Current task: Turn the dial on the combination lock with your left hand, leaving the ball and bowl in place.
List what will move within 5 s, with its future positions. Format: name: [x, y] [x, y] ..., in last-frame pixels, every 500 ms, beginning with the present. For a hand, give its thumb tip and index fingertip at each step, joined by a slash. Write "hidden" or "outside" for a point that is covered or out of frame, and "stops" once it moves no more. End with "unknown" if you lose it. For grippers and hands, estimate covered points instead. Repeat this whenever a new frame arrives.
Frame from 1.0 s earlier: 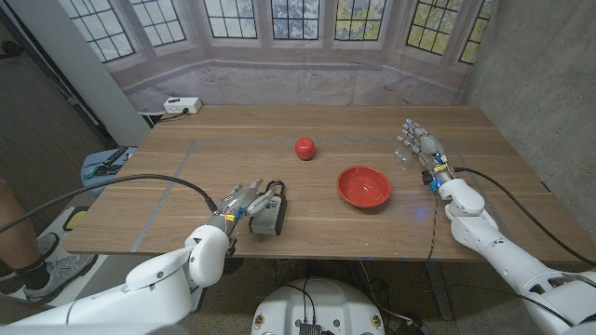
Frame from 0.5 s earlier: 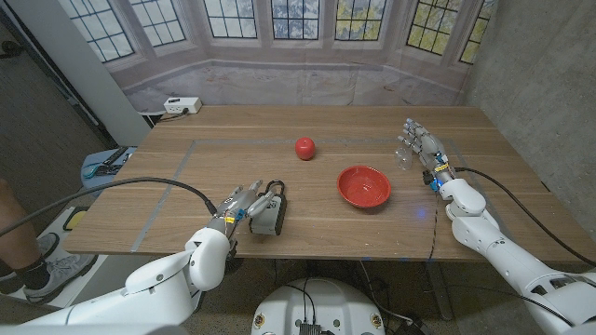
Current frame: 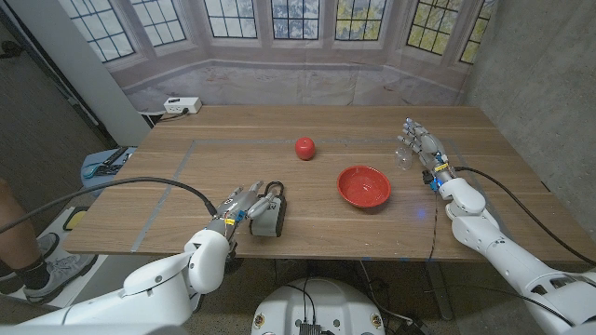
left robot hand: [275, 193]/[263, 181] [277, 188]/[264, 177] [278, 183]/[265, 172] [280, 180]/[267, 169] [281, 180]/[268, 171] [281, 183]/[268, 173] [280, 185]/[267, 176] [280, 186]/[267, 177] stops

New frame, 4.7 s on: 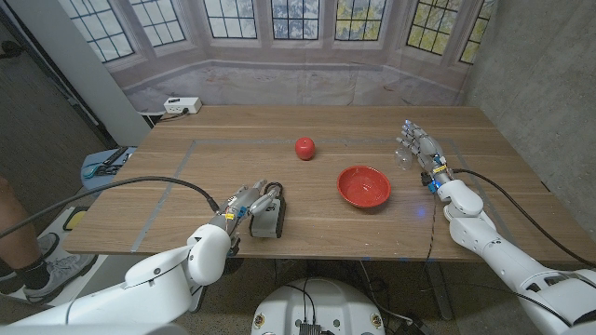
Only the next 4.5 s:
left robot hand: [277, 189]/[265, 181] [277, 189]/[265, 181] [278, 190]/[266, 182] [280, 191]/[267, 183] [281, 190]/[268, 183] [282, 190]/[269, 182] [282, 188]/[270, 179] [281, 182]/[269, 172] [280, 178]/[269, 168] [280, 172]/[269, 163]

